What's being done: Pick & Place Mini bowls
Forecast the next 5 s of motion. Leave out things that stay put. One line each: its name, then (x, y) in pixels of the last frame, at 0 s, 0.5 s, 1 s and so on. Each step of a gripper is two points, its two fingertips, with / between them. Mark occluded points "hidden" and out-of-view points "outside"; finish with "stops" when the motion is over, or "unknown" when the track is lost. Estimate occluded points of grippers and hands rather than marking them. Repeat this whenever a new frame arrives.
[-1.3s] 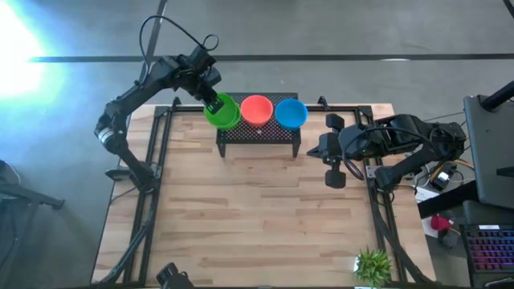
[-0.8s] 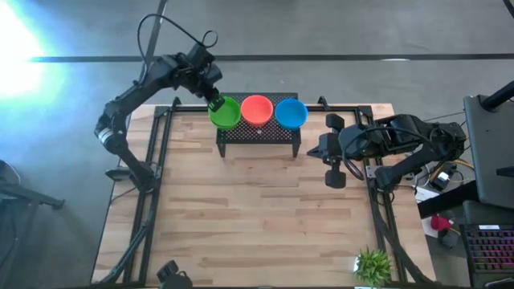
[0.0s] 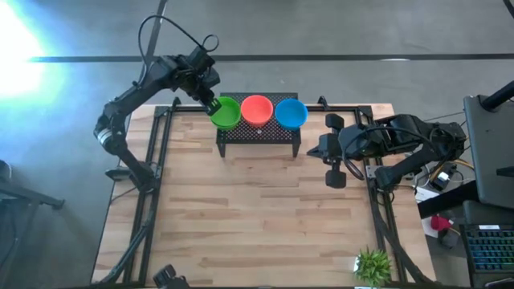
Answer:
robot's left gripper: (213, 98)/(213, 98) (214, 102)/(214, 102) (213, 107)/(213, 107) (208, 144)/(208, 144) (195, 149)/(195, 149) (181, 145)/(181, 145) (167, 143)/(167, 143) (160, 142)/(160, 142) (159, 140)/(159, 140) (163, 141)/(163, 141) (187, 152)/(187, 152)
robot's right gripper: (308, 154)/(308, 154) (308, 154)/(308, 154) (309, 162)/(309, 162) (308, 191)/(308, 191) (318, 187)/(318, 187) (332, 180)/(332, 180) (348, 170)/(348, 170) (364, 160)/(364, 160) (375, 154)/(375, 154) (370, 152)/(370, 152) (351, 166)/(351, 166)

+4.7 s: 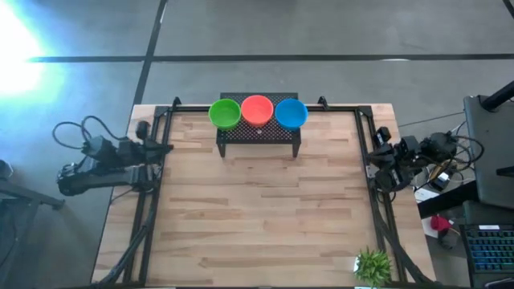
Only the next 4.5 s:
robot's left gripper: (175, 146)/(175, 146) (192, 156)/(192, 156) (201, 165)/(201, 165) stops
robot's right gripper: (364, 157)/(364, 157) (344, 172)/(344, 172) (334, 181)/(334, 181) (330, 184)/(330, 184) stops

